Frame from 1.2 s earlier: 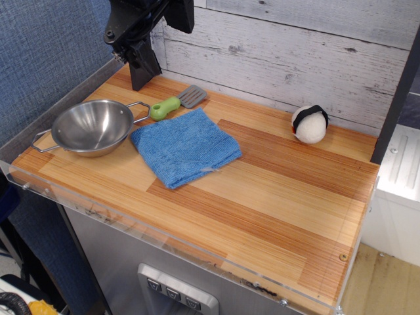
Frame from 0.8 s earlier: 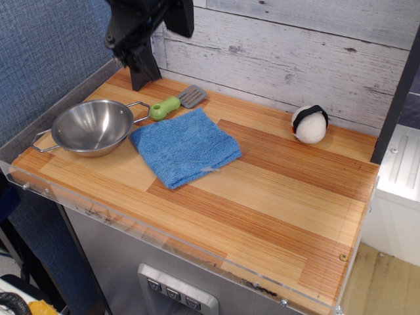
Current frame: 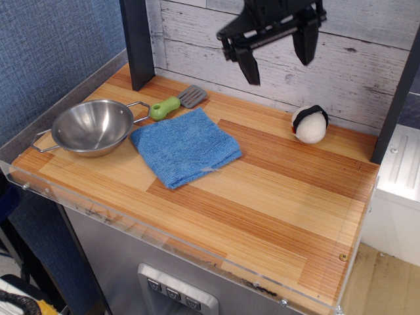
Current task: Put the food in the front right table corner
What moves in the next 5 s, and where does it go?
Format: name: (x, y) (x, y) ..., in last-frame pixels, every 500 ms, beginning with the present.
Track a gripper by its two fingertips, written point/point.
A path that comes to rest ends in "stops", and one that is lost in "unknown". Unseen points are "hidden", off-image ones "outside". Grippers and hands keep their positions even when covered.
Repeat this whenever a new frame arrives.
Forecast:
white plush sushi with black band: (310, 124) (310, 124) (312, 125) (314, 127) (313, 128) (313, 118) (316, 100) (307, 141) (278, 179) (270, 209) (270, 232)
black robot gripper: (255, 85)/(306, 65) (267, 107)/(317, 94) (279, 130)/(327, 120) (295, 146)/(336, 138) (298, 147)/(332, 141) (299, 138)/(333, 132) (302, 123)/(338, 117) (290, 164)/(329, 162) (261, 202)/(300, 202) (253, 230)/(289, 234) (249, 251)/(290, 260)

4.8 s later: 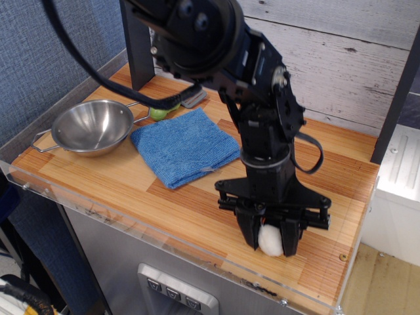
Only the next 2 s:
black robot gripper: (253, 249)/(289, 256) (242, 250)/(292, 262) (246, 221)/(306, 236) (262, 173)/(326, 188) (257, 154)/(325, 168)

